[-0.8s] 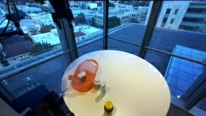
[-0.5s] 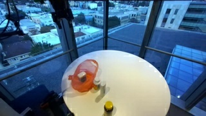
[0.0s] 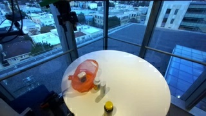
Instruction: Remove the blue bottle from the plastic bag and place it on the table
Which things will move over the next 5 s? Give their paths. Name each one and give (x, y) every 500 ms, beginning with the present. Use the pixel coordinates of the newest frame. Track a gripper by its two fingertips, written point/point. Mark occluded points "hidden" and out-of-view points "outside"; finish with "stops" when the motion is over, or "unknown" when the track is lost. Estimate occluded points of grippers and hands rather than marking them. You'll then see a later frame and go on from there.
blue bottle with white cap: (82, 77) (82, 77) (82, 77) (82, 77) (82, 77) (82, 77) (82, 77) (82, 77) (82, 77) (83, 74) (85, 69)
gripper: (76, 31)/(67, 32) (85, 41)/(77, 40) (89, 54)/(82, 51) (88, 63)/(82, 58) (88, 65)/(82, 59) (89, 69)/(83, 63) (90, 72)/(84, 66) (86, 76)/(80, 70) (83, 78)/(78, 73) (84, 77)/(81, 74) (86, 69)/(84, 66)

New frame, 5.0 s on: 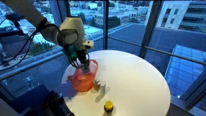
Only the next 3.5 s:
blue bottle with white cap: (85, 69) (88, 72) (91, 75) (92, 81) (91, 87) (91, 94) (90, 96) (90, 96)
gripper: (86, 69)/(84, 66) (91, 67)/(89, 64) (93, 72)/(91, 68) (90, 81)/(88, 76) (89, 89)/(87, 83) (91, 93)/(89, 88) (91, 97)/(87, 88) (91, 92)/(86, 81)

